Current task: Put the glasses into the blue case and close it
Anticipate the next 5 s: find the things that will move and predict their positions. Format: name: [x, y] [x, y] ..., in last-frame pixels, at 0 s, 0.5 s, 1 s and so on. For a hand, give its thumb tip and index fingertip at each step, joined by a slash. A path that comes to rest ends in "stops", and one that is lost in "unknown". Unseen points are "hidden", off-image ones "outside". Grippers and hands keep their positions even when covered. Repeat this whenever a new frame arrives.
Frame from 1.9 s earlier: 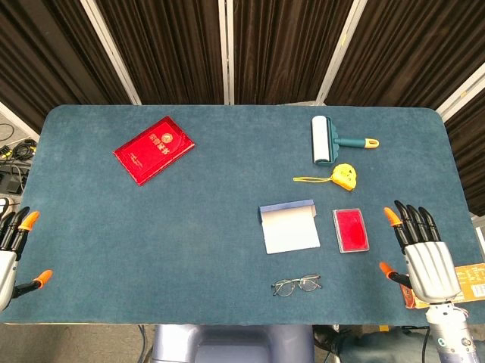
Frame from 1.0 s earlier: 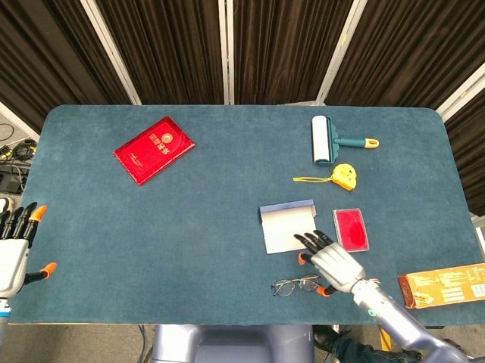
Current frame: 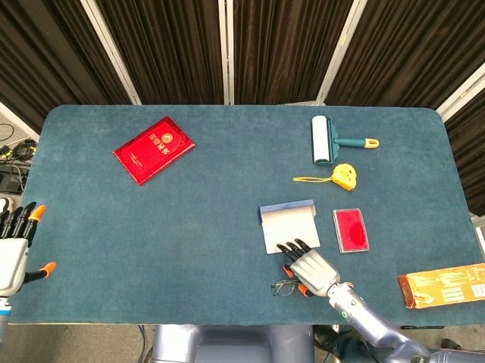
wire-frame glasses: [296, 285] [297, 285] [298, 285] [297, 284] [292, 252] [288, 230] [288, 222] [291, 216] stops
left robot hand: [55, 263]/[45, 206] [55, 263]/[45, 205] [55, 263]/[45, 206] [56, 264]/[47, 206] [55, 263]/[45, 205] [50, 259]/[39, 202] [49, 257]/[38, 201] stops
right robot hand: [299, 285]/[291, 276] [297, 285]/[292, 278] [298, 283]/[295, 279] [297, 282]/[296, 279] [293, 251]/[291, 248] [289, 231]/[287, 227] [289, 224]/[286, 220] [292, 219]/[286, 211] [293, 220]/[274, 182] [289, 222]/[268, 179] [285, 211]/[270, 166]

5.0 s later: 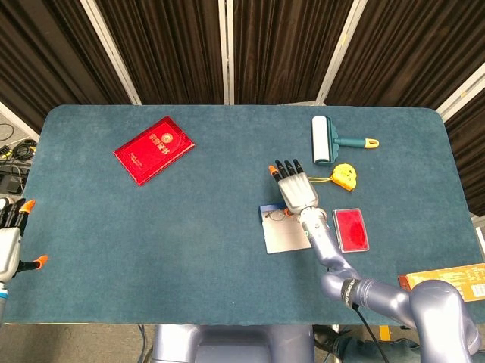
wire-frame glasses: [289, 213] [289, 213] [289, 213] [289, 213] [289, 213] [289, 212] [288, 211] [284, 205] [283, 204] [282, 214] [279, 234]
blue glasses case: [289, 226] [289, 225] [289, 225] [289, 225] [289, 225] [289, 224] [288, 223] [284, 215] [283, 213] [281, 216] [277, 236]
left robot hand: [47, 256]/[34, 200] [49, 257]/[37, 201] [52, 259]/[41, 203] stops
right robot hand: [285, 211]/[270, 166] [286, 218]/[265, 174] [307, 244]/[280, 206] [302, 247]/[276, 219] [300, 245]/[276, 219] [298, 244]/[274, 220] [297, 242]/[277, 222] [294, 234]/[280, 219] [291, 229]/[279, 215] [290, 231]/[281, 221] [293, 247]/[283, 237]

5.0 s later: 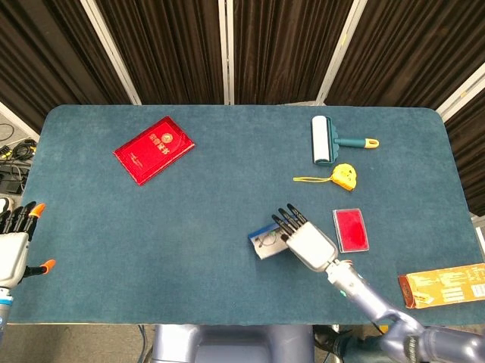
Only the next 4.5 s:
wire-frame glasses: [279, 234] [284, 248] [280, 249] hidden hidden hidden hidden hidden hidden hidden
blue glasses case: [277, 236] [282, 248] [279, 249] [277, 249] [276, 249] [276, 249] [276, 249] [277, 248] stops
right robot hand: [293, 247]/[283, 237] [292, 257]/[285, 248] [286, 256]/[279, 245] [281, 254]/[272, 241] [279, 251]/[258, 230] [282, 253]/[258, 230] [280, 254]/[258, 235] [280, 255]/[262, 237] [283, 253]/[263, 234] [311, 249]/[288, 213]

